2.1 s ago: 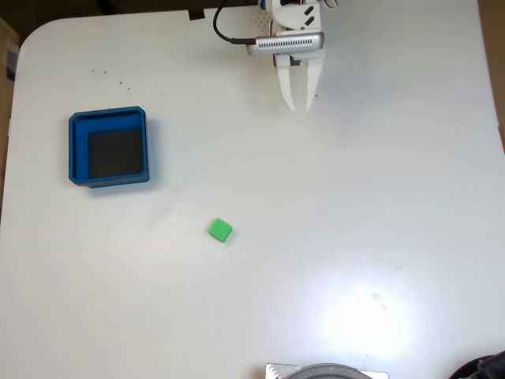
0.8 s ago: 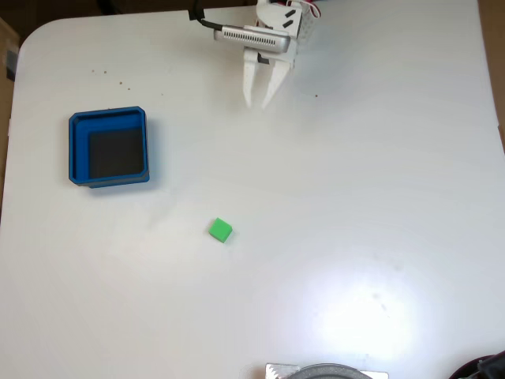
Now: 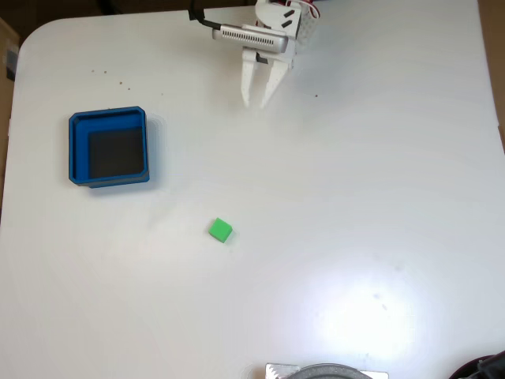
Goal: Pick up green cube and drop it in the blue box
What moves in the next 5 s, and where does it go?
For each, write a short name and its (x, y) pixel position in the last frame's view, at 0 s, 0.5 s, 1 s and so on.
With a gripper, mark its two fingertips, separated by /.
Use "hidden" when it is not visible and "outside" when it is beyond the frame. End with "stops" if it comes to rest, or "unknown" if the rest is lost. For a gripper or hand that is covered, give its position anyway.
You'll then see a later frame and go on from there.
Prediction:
white robot gripper: (247, 107)/(261, 108) (247, 109)/(261, 112) (243, 114)/(257, 117) (245, 130)/(260, 133) (238, 155)/(253, 158) (236, 167)/(251, 169) (234, 181)/(248, 184) (227, 200)/(239, 204) (221, 209)/(233, 214) (221, 211)/(234, 217) (220, 215)/(232, 222)

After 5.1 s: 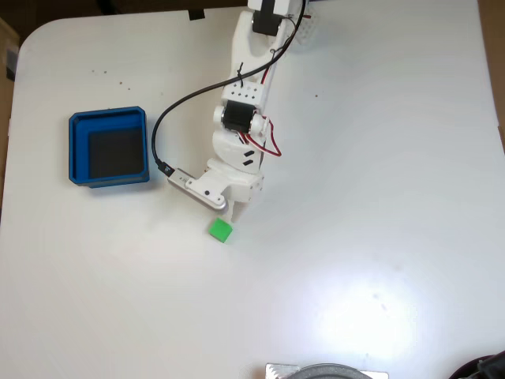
green cube: (220, 230) (220, 230) (220, 230) (220, 230) (220, 230) (220, 230) (220, 230) (223, 232) (223, 233) (212, 231) (210, 197)
white robot gripper: (220, 216)/(231, 223) (215, 221)/(229, 230) (211, 219)/(229, 230) (211, 222)/(229, 233) (210, 225)/(230, 237) (209, 227)/(230, 239) (210, 227)/(230, 240) (214, 229)/(231, 239) (215, 229)/(231, 239) (203, 228)/(220, 237) (199, 195)/(219, 204)

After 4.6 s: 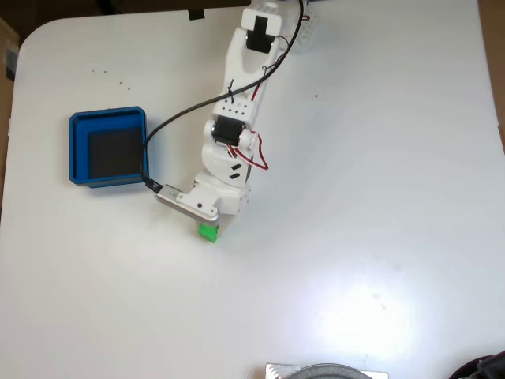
green cube: (209, 231) (210, 189) (211, 148) (193, 108) (151, 109) (116, 124) (100, 130) (98, 135) (97, 140) (96, 146) (96, 148)
white robot gripper: (200, 227)/(218, 237) (199, 187)/(220, 196) (199, 146)/(222, 156) (183, 105)/(203, 116) (144, 103)/(156, 119) (110, 116)/(118, 135) (95, 121)/(101, 140) (92, 122)/(98, 141) (91, 120)/(98, 140) (90, 119)/(98, 140) (107, 103)/(115, 120)

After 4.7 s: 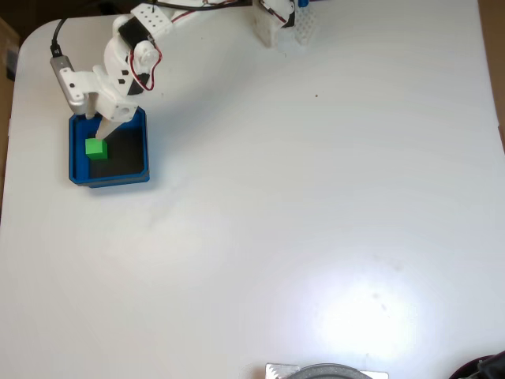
white robot gripper: (89, 118)/(98, 140) (120, 92)/(126, 107) (150, 66)/(154, 74) (178, 58)/(182, 63) (195, 68)/(200, 73) (243, 88)/(250, 91) (290, 107)/(300, 108) (317, 110)/(327, 108) (307, 111)/(318, 110) (297, 112)/(307, 112) (292, 113)/(302, 113)

